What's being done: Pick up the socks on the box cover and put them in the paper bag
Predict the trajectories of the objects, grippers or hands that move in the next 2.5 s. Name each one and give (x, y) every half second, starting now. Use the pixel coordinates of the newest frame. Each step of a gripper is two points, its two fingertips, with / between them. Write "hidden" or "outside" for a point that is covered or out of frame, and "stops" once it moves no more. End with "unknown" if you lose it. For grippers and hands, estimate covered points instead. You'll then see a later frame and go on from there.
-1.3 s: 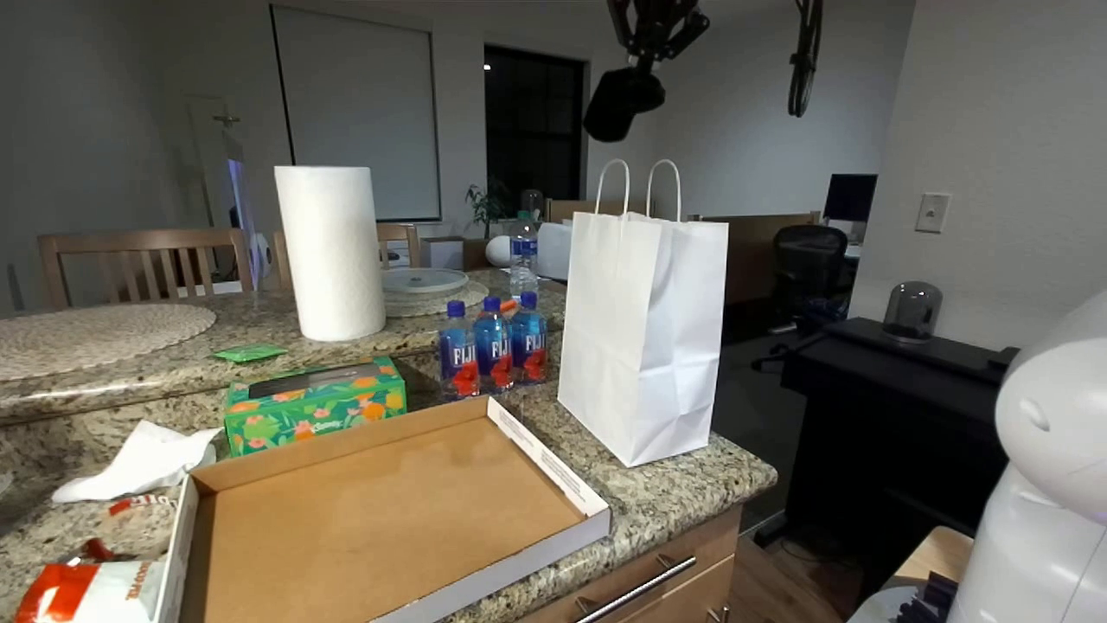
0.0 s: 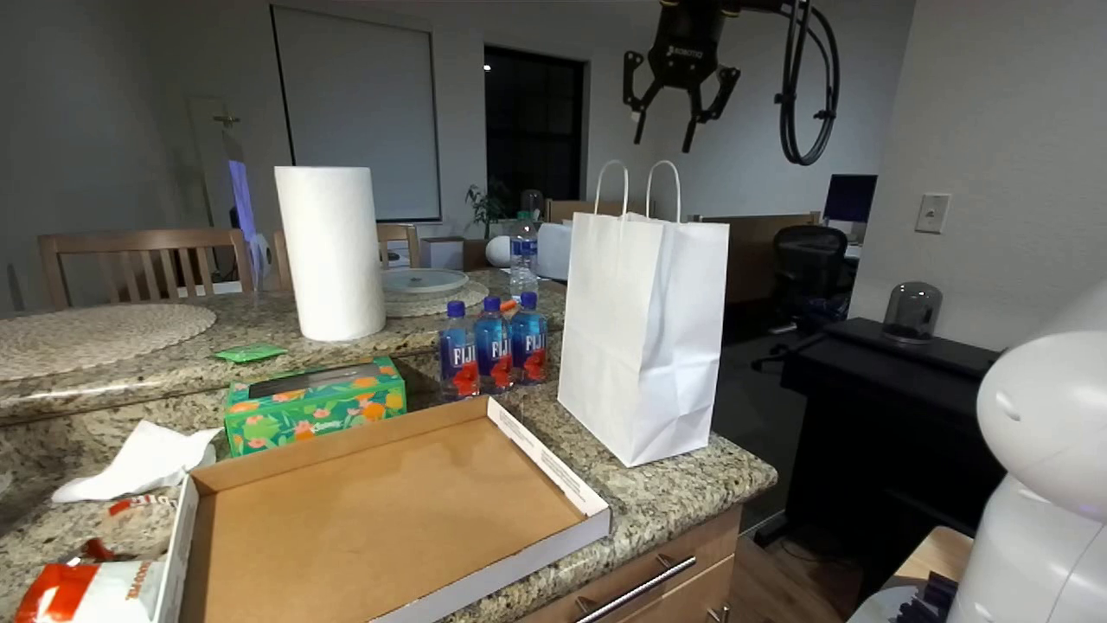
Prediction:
gripper: (683, 152)/(640, 144) (642, 130)/(573, 120) (556, 155)/(479, 151) (498, 253)/(417, 254) (517, 322)/(440, 336) (519, 322)/(442, 336)

